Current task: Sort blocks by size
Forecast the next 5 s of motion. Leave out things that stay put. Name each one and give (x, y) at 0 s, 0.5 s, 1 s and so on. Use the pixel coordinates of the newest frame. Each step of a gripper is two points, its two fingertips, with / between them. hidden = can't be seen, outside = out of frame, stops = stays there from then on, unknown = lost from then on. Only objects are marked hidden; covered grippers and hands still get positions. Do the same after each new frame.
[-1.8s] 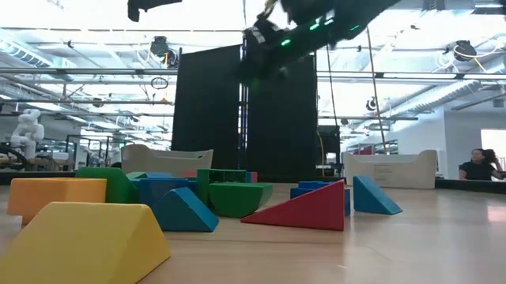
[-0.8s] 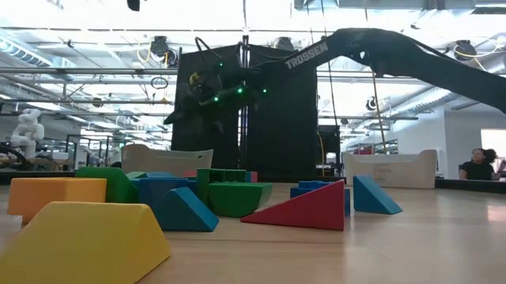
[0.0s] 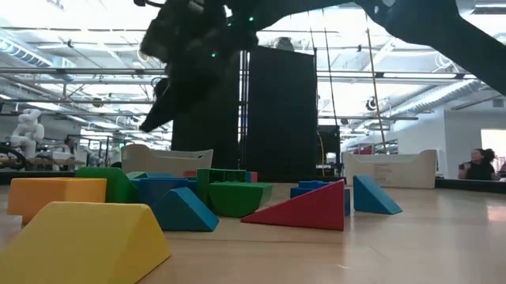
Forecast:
small green block: (137, 181) (137, 181) (137, 181) hidden (130, 170) (154, 141) (168, 124) hidden hidden hidden hidden
red rectangular block: (240, 181) (240, 181) (240, 181) (249, 181) (249, 181) (249, 181) (249, 181) (249, 181) (252, 181) (261, 172) (306, 131)
light blue block: (159, 181) (159, 181) (159, 181) (180, 182) stops
robot's left gripper: outside (138, 18)/outside (116, 47)/(125, 27) (118, 51)/(127, 31) (118, 51)/(126, 30) (118, 51)/(126, 31) (116, 54)/(125, 34) (114, 57)/(122, 38) (113, 58)/(121, 39) stops
robot's right gripper: (142, 129)/(138, 133) (114, 138)/(112, 137) (119, 165)/(115, 159) (124, 200)/(121, 192) (130, 169)/(131, 166) (178, 116)/(183, 116) (168, 126)/(187, 130) (195, 124)/(202, 135) (246, 202)/(246, 199) (259, 203)/(259, 203) (316, 136)/(316, 136)

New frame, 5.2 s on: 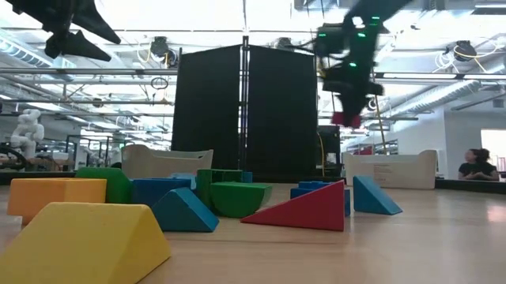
flat yellow block: hidden hidden hidden hidden hidden hidden hidden (304, 137) (365, 139) (378, 158) hidden
robot's right gripper: (353, 130)/(354, 130) (376, 151)/(377, 150) (342, 140)/(357, 144) (251, 115)/(267, 128) (199, 159)/(223, 170) (214, 194)/(240, 198) (247, 203)/(255, 201) (310, 141)/(315, 138) (388, 139)/(396, 137) (347, 140)/(369, 147) (345, 88)/(350, 119)

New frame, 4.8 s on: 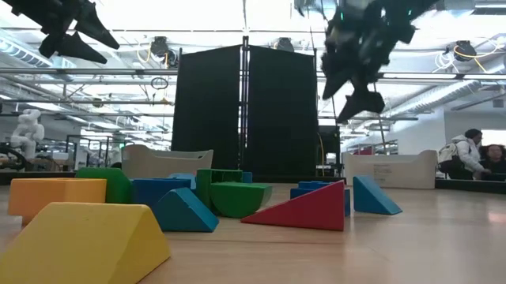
blue triangular block: (373, 197) (373, 197) (373, 197) (380, 197) (414, 197) (427, 196) (427, 196) (425, 196) (346, 167) (267, 124) (206, 99)
robot's right gripper: (328, 103)/(341, 126) (360, 88)/(353, 117) (376, 201)/(356, 204) (375, 244)/(373, 240) (375, 236)/(375, 236) (359, 91)/(350, 105) (432, 172)/(392, 182) (449, 242)/(423, 236) (399, 211)/(397, 211) (258, 114)/(258, 114) (203, 73)/(203, 73)

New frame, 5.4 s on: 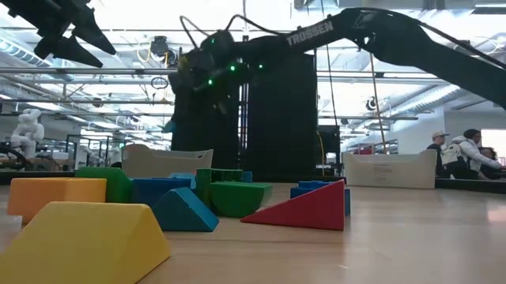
small dark green block: hidden hidden hidden hidden hidden hidden (179, 141) (164, 99) (174, 114) hidden hidden
small blue block: (242, 181) (242, 181) (242, 181) (242, 181) (242, 181) (246, 181) (253, 181) stops
robot's left gripper: (104, 67)/(116, 54) (102, 69)/(114, 57) (100, 71)/(112, 60) (99, 72)/(111, 61) (99, 72)/(110, 61) (98, 79)/(110, 69) stops
robot's right gripper: (177, 118)/(177, 118) (176, 72)/(181, 82) (176, 125)/(172, 131) (230, 157)/(197, 155) (208, 181)/(177, 174) (209, 215)/(193, 210) (170, 134)/(168, 131) (164, 98)/(170, 103) (169, 108)/(187, 120) (186, 141)/(197, 148) (193, 178)/(205, 180)

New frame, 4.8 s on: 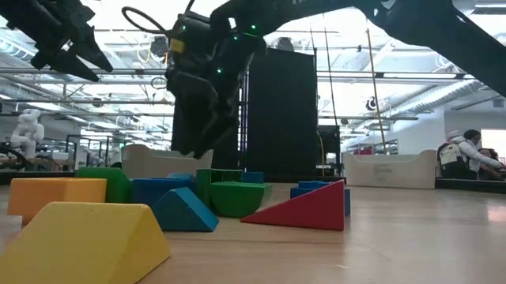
small red block: hidden hidden (184, 140) (182, 116) hidden hidden hidden hidden hidden hidden hidden
small red block: hidden hidden hidden hidden hidden hidden hidden hidden hidden (178, 146) (185, 132)
robot's right gripper: (185, 159)/(198, 163) (202, 196)/(215, 195) (182, 165)/(189, 166) (175, 105)/(181, 110) (175, 115)/(189, 126) (195, 145)/(208, 151) (199, 155)/(222, 157) (201, 184)/(227, 183) (216, 206)/(227, 204) (169, 145)/(178, 147) (181, 125)/(188, 129)

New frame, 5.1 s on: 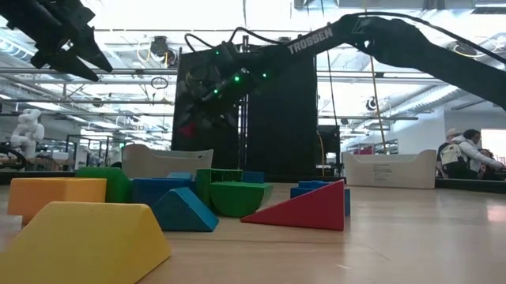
small blue block: (253, 181) (253, 181) (253, 181) (253, 181) hidden hidden (184, 174) (176, 179) stops
robot's right gripper: (181, 125)/(192, 132) (177, 122)/(192, 137) (223, 144)/(239, 148) (228, 144)/(254, 142) (236, 184)/(266, 178) (253, 213)/(263, 210) (197, 158)/(198, 158) (187, 114)/(187, 114) (181, 142)/(192, 148) (158, 159)/(179, 168) (170, 166)/(190, 171)

